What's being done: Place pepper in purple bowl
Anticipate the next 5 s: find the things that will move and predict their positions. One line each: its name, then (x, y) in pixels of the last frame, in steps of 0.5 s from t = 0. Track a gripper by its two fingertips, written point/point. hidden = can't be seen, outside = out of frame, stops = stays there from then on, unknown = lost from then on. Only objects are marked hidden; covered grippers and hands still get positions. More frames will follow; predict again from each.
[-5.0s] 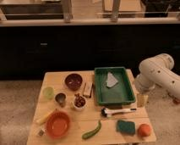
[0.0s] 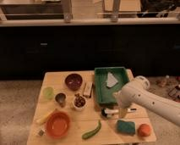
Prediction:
robot's right gripper: (119, 115)/(113, 96) (118, 116)/(113, 96) (118, 117)/(112, 97) (116, 120)/(107, 101) (113, 125)/(101, 106) (111, 127)/(97, 109) (107, 129)/(92, 112) (108, 131)/(94, 114) (109, 131)/(95, 115) (110, 131)/(97, 115) (110, 131)/(97, 114)

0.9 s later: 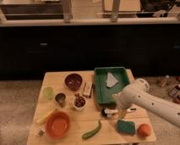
robot's right gripper: (118, 117)/(112, 97) (117, 119)/(108, 99) (114, 124)/(102, 105) (111, 126)/(98, 109) (107, 128)/(93, 112) (108, 130)/(94, 113) (109, 131)/(95, 114) (110, 131)/(96, 115) (110, 131)/(97, 115) (107, 134)/(93, 117) (103, 138)/(91, 120)

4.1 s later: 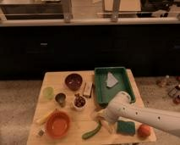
green pepper: (93, 132) (93, 132) (94, 131) (94, 131) (94, 130) (95, 130) (95, 130) (96, 129) (96, 129) stops
robot's right gripper: (110, 131)/(97, 114) (106, 134)/(92, 118) (103, 138)/(91, 120) (100, 140)/(89, 121) (98, 140)/(87, 122) (95, 135)/(90, 126) (94, 132)/(93, 129) (95, 132)/(94, 129) (96, 132)/(94, 127) (98, 131)/(94, 126) (99, 129)/(96, 125)

